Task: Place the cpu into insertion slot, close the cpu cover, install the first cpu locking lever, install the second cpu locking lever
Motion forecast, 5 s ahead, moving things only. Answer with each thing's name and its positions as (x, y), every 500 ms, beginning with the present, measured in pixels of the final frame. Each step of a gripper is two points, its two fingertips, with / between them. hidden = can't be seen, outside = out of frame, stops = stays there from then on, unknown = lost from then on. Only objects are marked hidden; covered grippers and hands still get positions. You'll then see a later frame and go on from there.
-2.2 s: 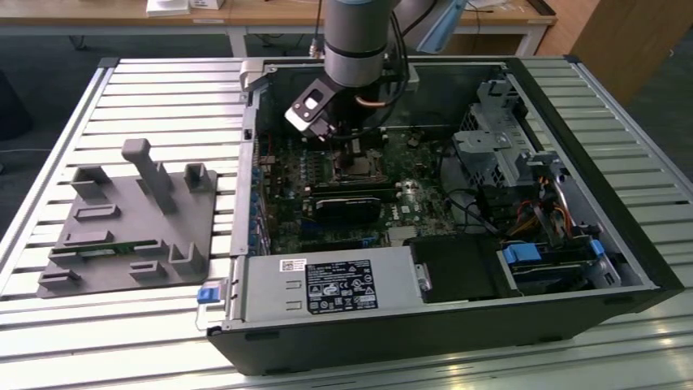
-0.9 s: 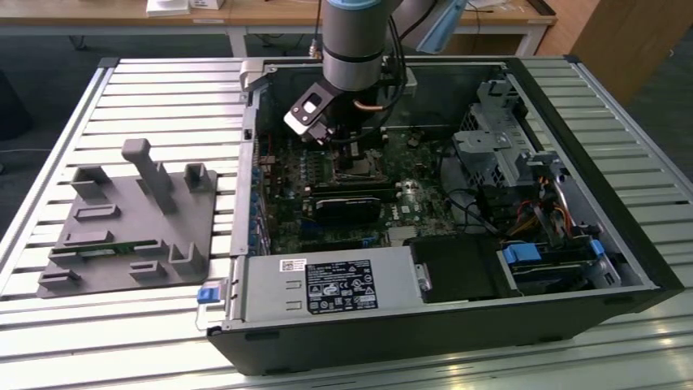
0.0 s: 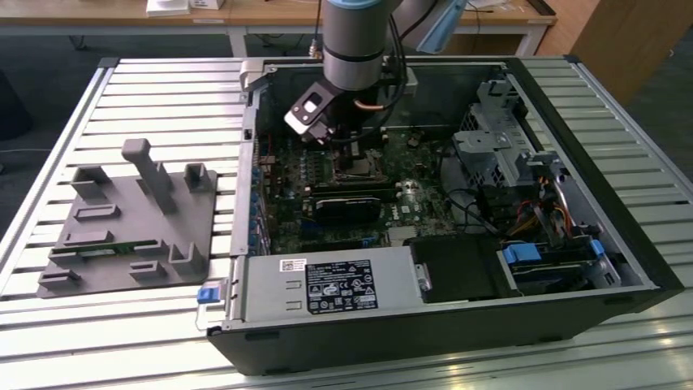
gripper: (345, 173)/(345, 173) (346, 173)/(346, 173) (348, 173)/(348, 173) (354, 173)/(354, 172) (357, 172)/(357, 172) (358, 168)/(358, 168) stops

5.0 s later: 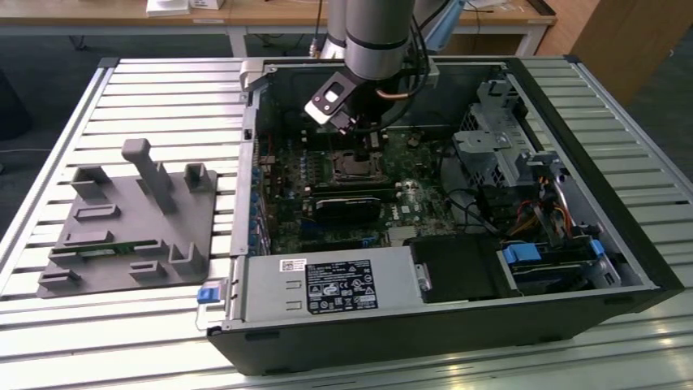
gripper: (361, 166)/(361, 166) (361, 165)/(361, 165) (362, 162)/(362, 161) (362, 157)/(362, 157) stops

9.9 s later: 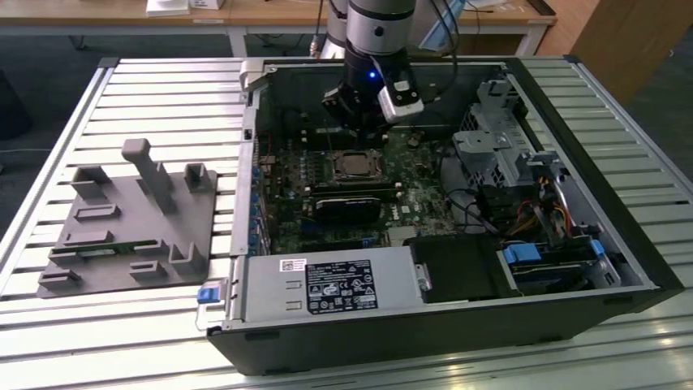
gripper: (360, 154)/(359, 154) (360, 154)/(359, 154) (360, 154)/(359, 154) (357, 154)/(357, 154) (348, 154)/(348, 155) (342, 154)/(342, 154) (336, 153)/(336, 153) (331, 153)/(331, 153) (328, 150)/(328, 150) (325, 147)/(324, 147) (322, 143)/(321, 143)

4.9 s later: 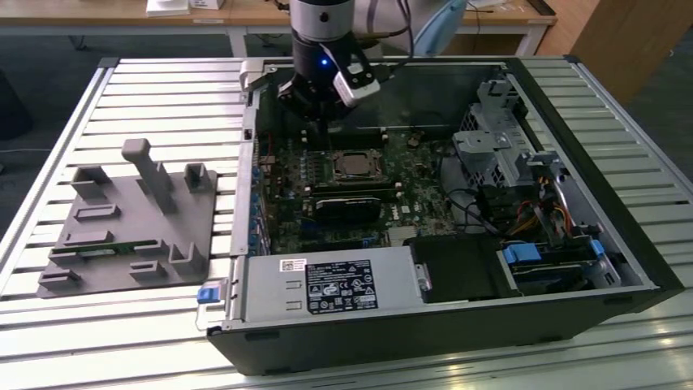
second metal cpu locking lever: (329, 140) (329, 140) (329, 140) (329, 140) (334, 140) (343, 141) stops
gripper: (322, 143)/(322, 143) (319, 141)/(319, 141) (318, 138)/(317, 138) (318, 135)/(318, 135) (325, 135)/(325, 135) (338, 134)/(338, 134) (344, 134)/(344, 134) (344, 132)/(343, 132) (344, 135)/(343, 135) stops

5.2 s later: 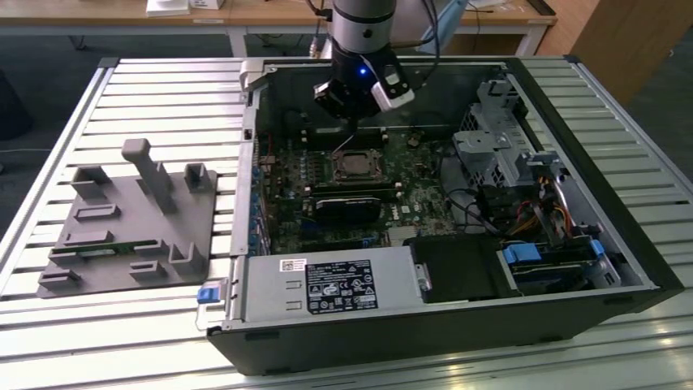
gripper: (349, 137)/(349, 137) (354, 139)/(354, 139) (356, 142)/(356, 142) (358, 145)/(358, 145) (360, 146)/(359, 146) (360, 146)/(359, 146) stops

